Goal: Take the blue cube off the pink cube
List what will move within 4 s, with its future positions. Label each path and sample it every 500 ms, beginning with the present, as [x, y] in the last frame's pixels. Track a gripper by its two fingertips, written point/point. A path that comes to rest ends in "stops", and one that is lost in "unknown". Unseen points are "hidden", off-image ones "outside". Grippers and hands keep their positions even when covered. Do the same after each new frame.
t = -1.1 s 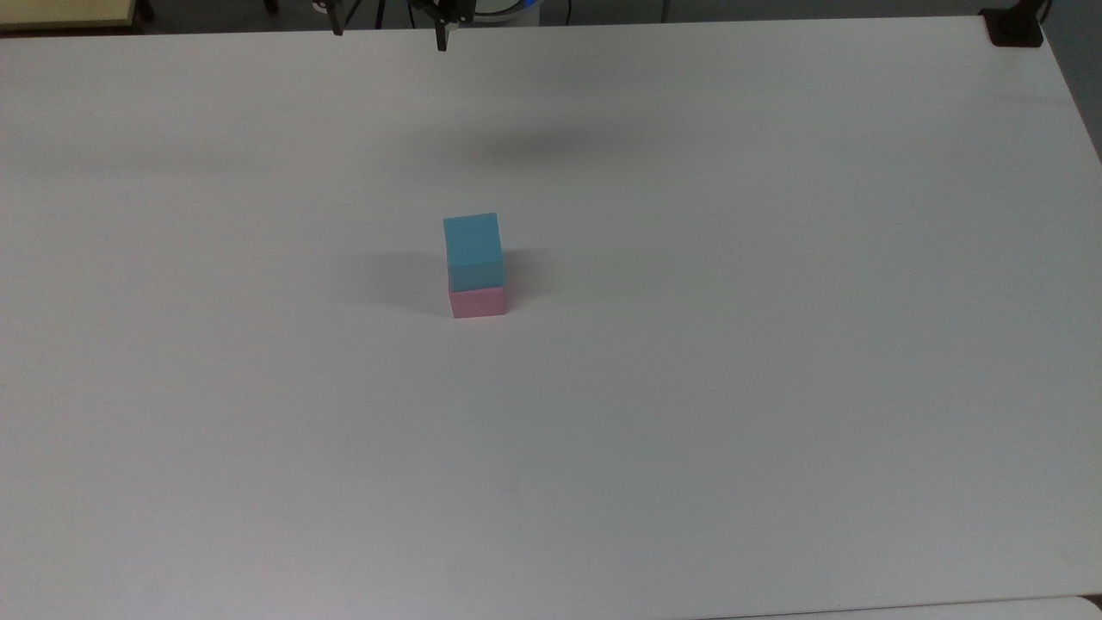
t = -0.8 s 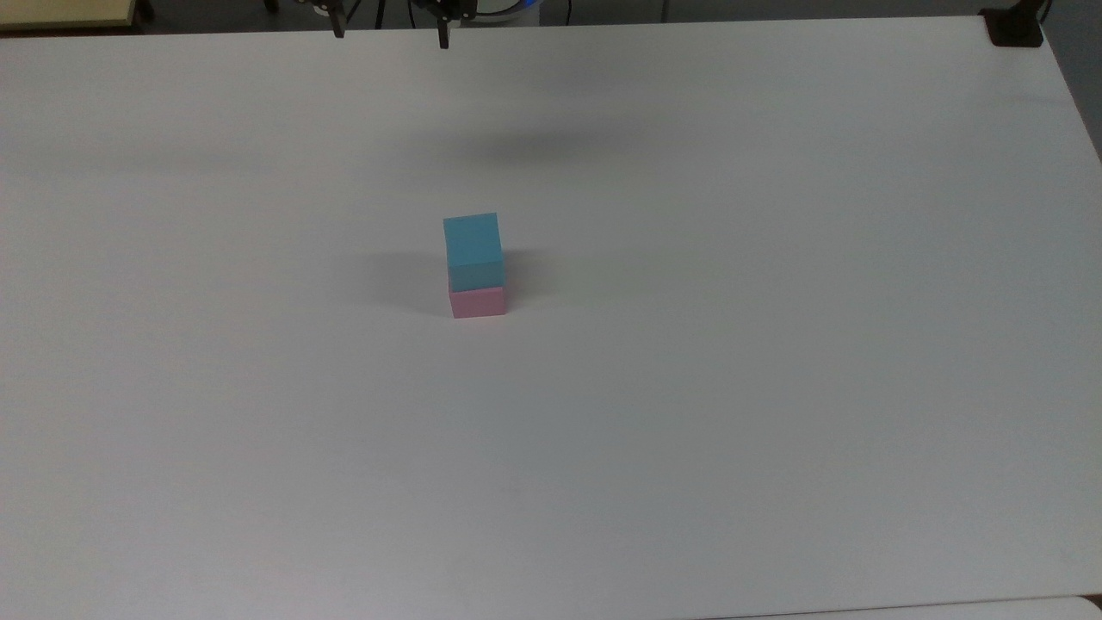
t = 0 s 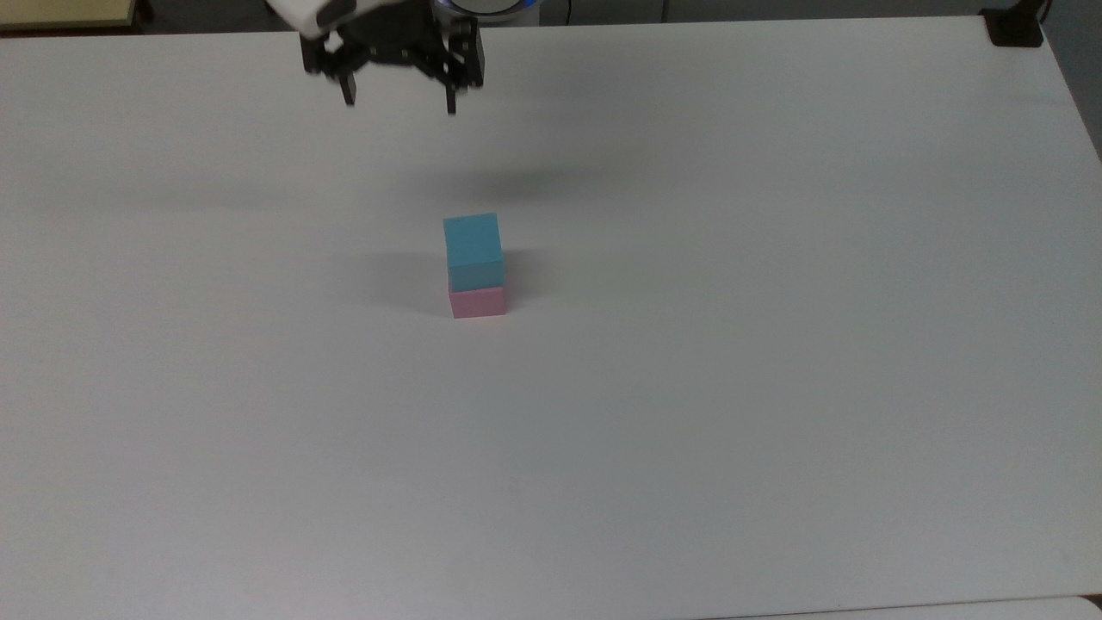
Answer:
blue cube: [474, 251] [474, 251] [474, 251] [458, 240] [414, 219] [253, 180] [181, 179] [177, 189] [177, 189]
gripper: [356, 99]/[448, 106] [413, 216]/[495, 217] [434, 233]/[513, 233] [451, 248]/[499, 248] [393, 206]/[443, 207] [232, 177]/[280, 178] [161, 183]/[206, 185] [138, 178]/[214, 179] [219, 94]/[308, 103]

